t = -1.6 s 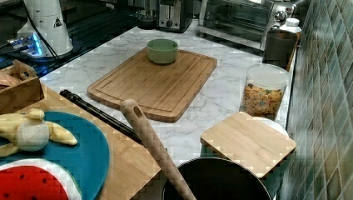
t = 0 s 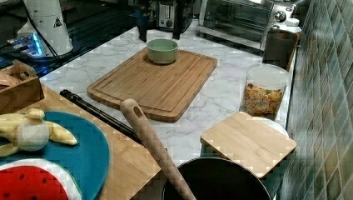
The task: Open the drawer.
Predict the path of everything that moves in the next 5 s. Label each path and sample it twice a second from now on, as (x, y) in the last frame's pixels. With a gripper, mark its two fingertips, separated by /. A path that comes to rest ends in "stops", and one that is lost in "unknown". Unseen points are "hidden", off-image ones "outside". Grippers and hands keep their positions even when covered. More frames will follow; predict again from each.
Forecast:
wooden drawer with black handle: (78, 145) (78, 145) (78, 145) (78, 145) (78, 145) (78, 145) (78, 145) (78, 145) (78, 145) (94, 135) (120, 119)
black robot gripper: (144, 41)/(176, 39) (115, 65)/(154, 63) (100, 84)/(141, 82) (104, 99)/(140, 96) (105, 116)/(138, 111) (103, 123)/(136, 118) (100, 129)/(133, 123) (97, 131)/(129, 126) (97, 129)/(129, 125) (110, 119)/(141, 116) (133, 103)/(160, 100)

